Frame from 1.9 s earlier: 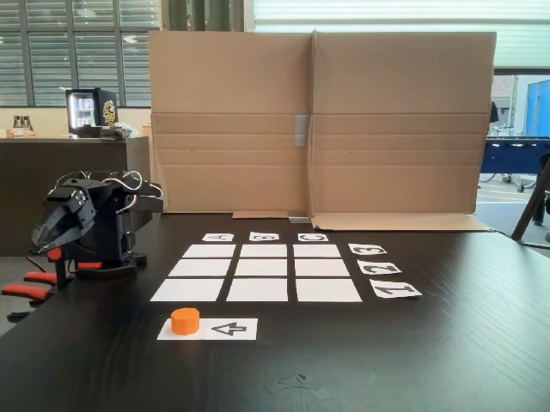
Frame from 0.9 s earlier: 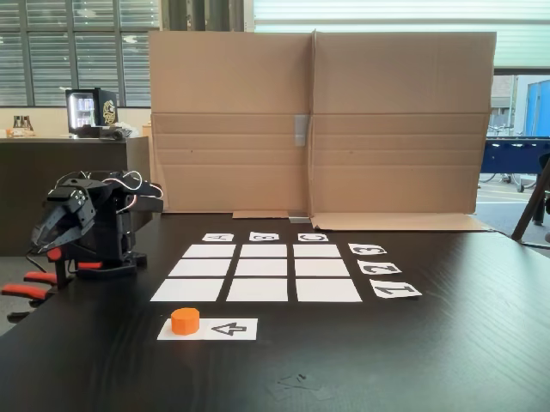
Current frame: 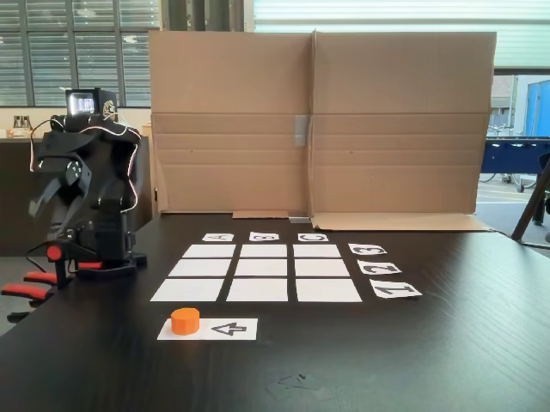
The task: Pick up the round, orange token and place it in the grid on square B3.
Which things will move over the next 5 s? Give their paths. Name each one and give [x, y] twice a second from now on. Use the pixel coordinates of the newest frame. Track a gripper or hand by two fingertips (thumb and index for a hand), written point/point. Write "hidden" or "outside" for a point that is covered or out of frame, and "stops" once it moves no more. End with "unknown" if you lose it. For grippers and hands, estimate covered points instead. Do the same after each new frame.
round orange token: [185, 321] [185, 321] [185, 321] [185, 321] [185, 321] [185, 321] [185, 321] [180, 306] [175, 291] [197, 243] [235, 204]
black robot gripper: [51, 238]/[32, 214] [85, 251]/[78, 233] [118, 264]/[125, 252] [152, 277]/[171, 271] [163, 288]/[185, 287] [174, 300]/[198, 303] [186, 311]/[212, 319] [179, 297]/[202, 306] [172, 284]/[191, 294] [187, 240]/[212, 242] [226, 210]/[249, 202]

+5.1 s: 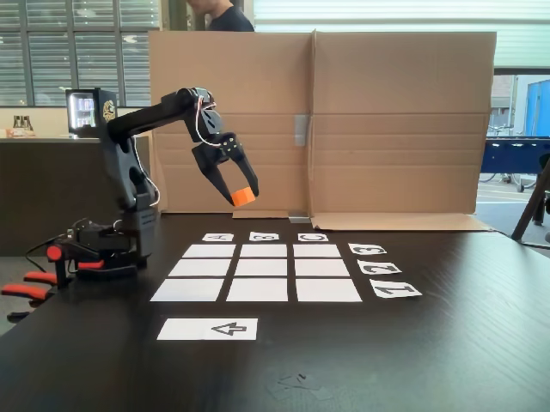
round orange token: [243, 197] [253, 197] [262, 219] [266, 239] [264, 245] stops
black robot gripper: [235, 205]/[257, 195] [244, 204]/[264, 195] [253, 222]/[272, 215] [255, 241]/[273, 237] [254, 248]/[279, 234] [249, 247]/[285, 222] [205, 242]/[240, 218] [114, 245]/[127, 238] [75, 251]/[78, 250] [69, 260]/[72, 257] [69, 260]/[72, 257]
passer-by's left hand: outside [127, 54]/[122, 58] [134, 51]/[130, 59] [135, 49]/[132, 58] outside outside outside outside outside [498, 144]/[492, 151] [520, 163]/[512, 167]

